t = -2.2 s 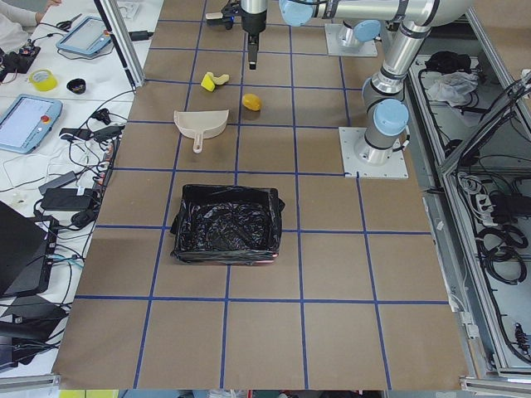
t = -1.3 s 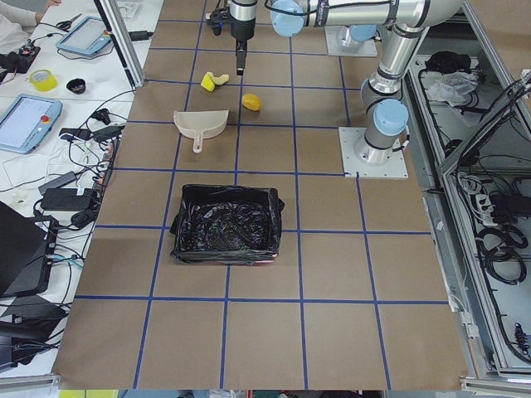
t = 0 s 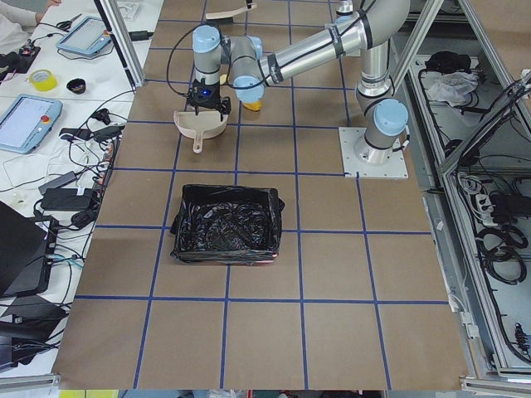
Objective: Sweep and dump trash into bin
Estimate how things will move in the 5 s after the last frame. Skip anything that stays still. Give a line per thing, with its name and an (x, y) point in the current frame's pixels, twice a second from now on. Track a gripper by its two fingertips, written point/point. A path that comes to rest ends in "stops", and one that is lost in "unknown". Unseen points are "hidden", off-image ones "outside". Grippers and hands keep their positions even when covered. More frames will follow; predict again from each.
beige dustpan: (201, 126) (201, 126) (201, 126) (201, 126) (201, 124) (201, 122) (202, 120) (202, 116) (202, 112) stops
beige hand brush: (226, 16) (226, 16) (226, 16) (224, 13) (226, 27) (228, 42) (230, 57) hidden hidden hidden hidden
robot's left gripper: (221, 120)/(199, 114) (209, 137)/(186, 132) (205, 140)/(182, 136) (205, 142)/(182, 139) (205, 145)/(183, 142) (198, 145)/(190, 144) (194, 139)/(186, 137) (191, 129)/(184, 128) stops
robot's right gripper: (248, 10)/(244, 0) (251, 15)/(247, 6) (250, 13)/(249, 10) (249, 9)/(248, 6) (250, 24)/(249, 19) (256, 45)/(257, 41) (257, 61)/(259, 57) (257, 71)/(258, 67) (251, 89)/(251, 85) (244, 103)/(244, 99) (246, 88)/(245, 85)

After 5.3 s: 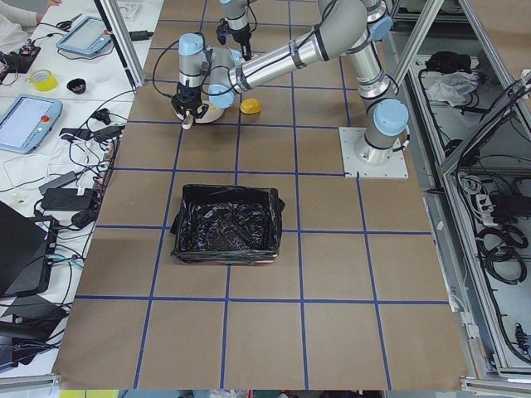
beige dustpan: (204, 109) (204, 109) (204, 109) (204, 109) (204, 109) (212, 114) (221, 120) (231, 126) (241, 128) (251, 128) (249, 128)
beige hand brush: hidden hidden hidden (258, 56) (258, 56) (260, 60) (263, 64) (266, 69) (264, 79) (261, 90) (262, 100)
curved bread piece: (212, 105) (212, 105) (212, 105) (212, 105) (212, 105) (218, 111) (227, 118) (235, 124) (246, 125) (257, 124) (255, 126)
robot's left gripper: (193, 126)/(185, 124) (193, 125)/(185, 124) (193, 125)/(185, 123) (193, 125)/(185, 123) (193, 125)/(185, 123) (193, 125)/(185, 123) (194, 129)/(186, 127) (214, 143)/(206, 141) (241, 147)/(234, 146) (249, 148)/(241, 147) (247, 148)/(239, 148)
robot's right gripper: (251, 66)/(250, 62) (270, 54)/(271, 49) (284, 59)/(286, 55) (285, 61)/(288, 57) (285, 62)/(288, 57) (285, 61)/(287, 57) (284, 63)/(286, 58) (285, 69)/(287, 65) (292, 81)/(293, 76) (290, 100)/(290, 96) (291, 107)/(290, 103)

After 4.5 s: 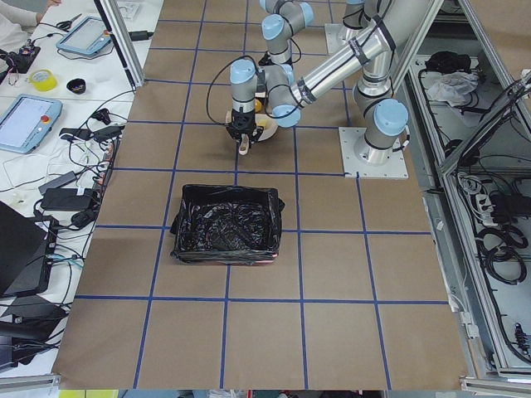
beige dustpan: (251, 128) (249, 128) (248, 126) (249, 121) (241, 117) (233, 114) (231, 150) (229, 188) (216, 205) (203, 209) (195, 204)
beige hand brush: (261, 90) (262, 99) (257, 99) (243, 75) (231, 47) (218, 20) (220, 18) (223, 15) (224, 16) stops
curved bread piece: (257, 124) (255, 126) (254, 125) (255, 120) (246, 118) (237, 116) (233, 155) (228, 195) (212, 214) (202, 223) (208, 226)
orange oval bun: (254, 105) (250, 112) (249, 116) (250, 112) (238, 106) (227, 101) (224, 137) (221, 172) (213, 190) (226, 210) (261, 236)
robot's left gripper: (250, 148)/(242, 147) (247, 149)/(240, 148) (247, 147)/(239, 146) (251, 141)/(243, 141) (234, 128)/(225, 126) (220, 142)/(211, 140) (216, 184)/(206, 181) (207, 226)/(197, 221) (181, 245)/(172, 238) (156, 229)/(150, 220) (152, 229)/(148, 218)
robot's right gripper: (290, 98)/(291, 94) (291, 107)/(290, 103) (290, 102)/(289, 98) (274, 72)/(275, 68) (255, 38)/(256, 34) (244, 20)/(244, 17) (245, 12)/(245, 9) (247, 13)/(247, 10) (249, 15)/(249, 12) stops

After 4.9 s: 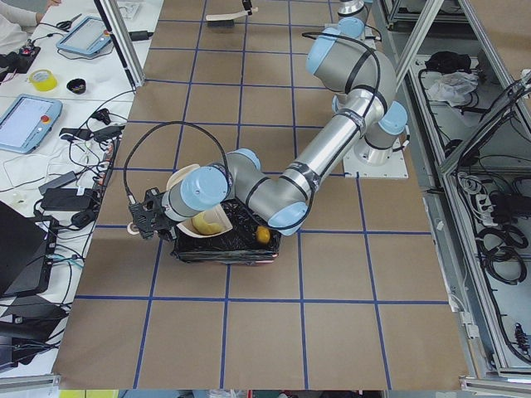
beige dustpan: (197, 205) (192, 203) (188, 201) (184, 199) (183, 197) (193, 170) (204, 142) (210, 130) (207, 127) (200, 124) (200, 125)
yellow sponge piece: hidden hidden hidden (195, 203) (205, 215) (209, 218) (213, 221) stops
curved bread piece: (206, 225) (213, 230) (219, 236) (225, 240) stops
orange oval bun: (263, 235) (257, 239) (251, 242) (246, 245) stops
robot's left gripper: (152, 228)/(147, 217) (149, 211)/(146, 199) (150, 185)/(153, 173) (152, 175)/(157, 164) (156, 169)/(162, 159) (162, 168)/(163, 157) (171, 150)/(166, 141) (187, 143)/(178, 138) (196, 149)/(187, 146) stops
robot's right gripper: (249, 16)/(249, 10) (249, 16)/(249, 9) (248, 15)/(248, 7) (242, 2)/outside outside outside outside outside outside outside outside

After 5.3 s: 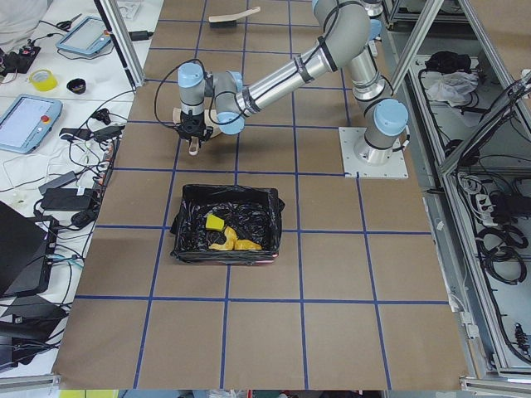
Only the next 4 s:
robot's left gripper: (199, 147)/(191, 146) (200, 147)/(192, 147) (200, 148)/(192, 147) (201, 149)/(191, 148) (202, 139)/(185, 135) (198, 117)/(184, 105) (206, 90)/(199, 74) (224, 70)/(219, 55) (238, 67)/(238, 52)

